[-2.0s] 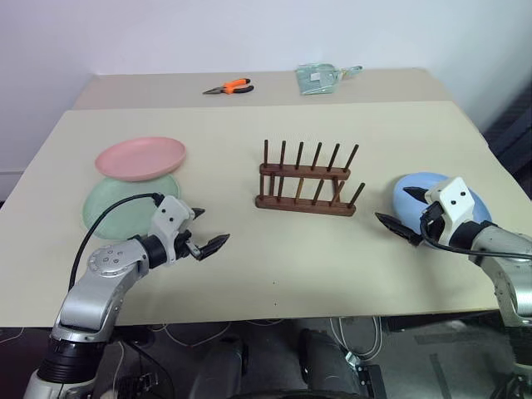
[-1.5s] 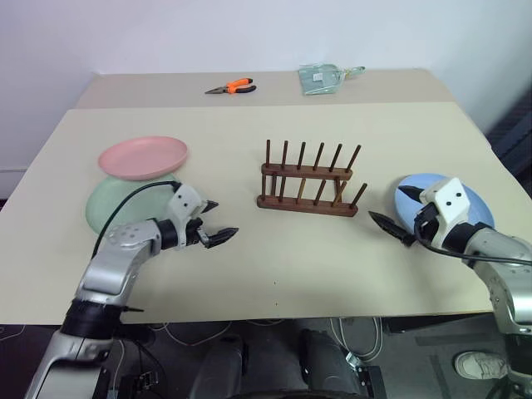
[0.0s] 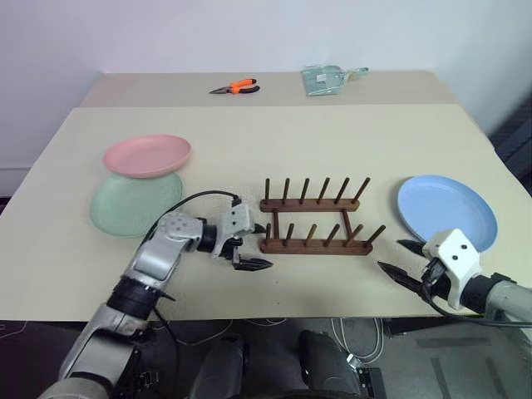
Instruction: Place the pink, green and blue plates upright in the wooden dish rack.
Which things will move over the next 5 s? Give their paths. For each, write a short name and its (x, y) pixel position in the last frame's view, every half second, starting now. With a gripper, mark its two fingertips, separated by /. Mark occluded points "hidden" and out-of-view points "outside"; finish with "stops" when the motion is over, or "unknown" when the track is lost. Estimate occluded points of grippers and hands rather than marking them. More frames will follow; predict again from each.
wooden dish rack: (317, 221) (316, 216) (310, 175) stops
pink plate: (145, 157) (145, 157) (145, 157) (145, 157) (144, 156) (170, 114) (308, 96) (318, 87) (351, 100) (362, 125) (360, 147)
left gripper: (269, 229)/(274, 264) (281, 248)/(284, 254) (272, 206)/(276, 211) (131, 120)/(165, 106) (131, 147)/(147, 141) (145, 140)/(151, 140) (259, 105)/(263, 105) (256, 82)/(263, 82) (230, 162)/(250, 174) (269, 194)/(283, 215) (176, 160)/(207, 165)
right gripper: (396, 241)/(377, 262) (361, 249)/(357, 252) (351, 204)/(347, 207) (347, 200)/(322, 226) (344, 195)/(319, 221) (353, 187)/(329, 217) (304, 135)/(298, 175) (314, 138)/(316, 146) (351, 125)/(347, 128) (365, 132)/(361, 136) (428, 74)/(390, 95)

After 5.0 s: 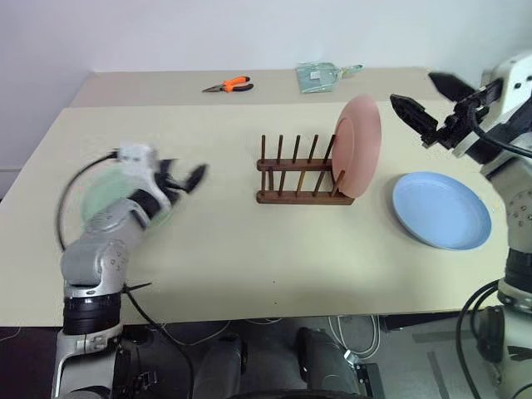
green plate: (134, 201) (136, 199) (199, 132) (258, 102) (284, 103) (320, 121) (316, 148) stops
blue plate: (444, 213) (444, 213) (444, 213) (444, 213) (444, 213) (444, 213) (444, 213) (445, 213) (453, 214) (487, 33) (273, 48)
left gripper: (176, 160)/(207, 165) (106, 204)/(110, 203) (153, 131)/(157, 130) (178, 90)/(189, 86) (162, 98)/(183, 91) (235, 184)/(253, 197) (246, 191)/(262, 205) (271, 206)/(287, 223) (285, 209)/(298, 230) (245, 184)/(259, 200) (206, 181)/(224, 195)
right gripper: (428, 74)/(390, 95) (280, 156)/(264, 202) (261, 155)/(251, 204) (258, 143)/(253, 174) (279, 129)/(274, 135) (319, 109)/(314, 108) (347, 104)/(331, 109) (473, 107)/(424, 131) (418, 223)/(414, 229) (461, 48)/(455, 47) (278, 3)/(271, 2)

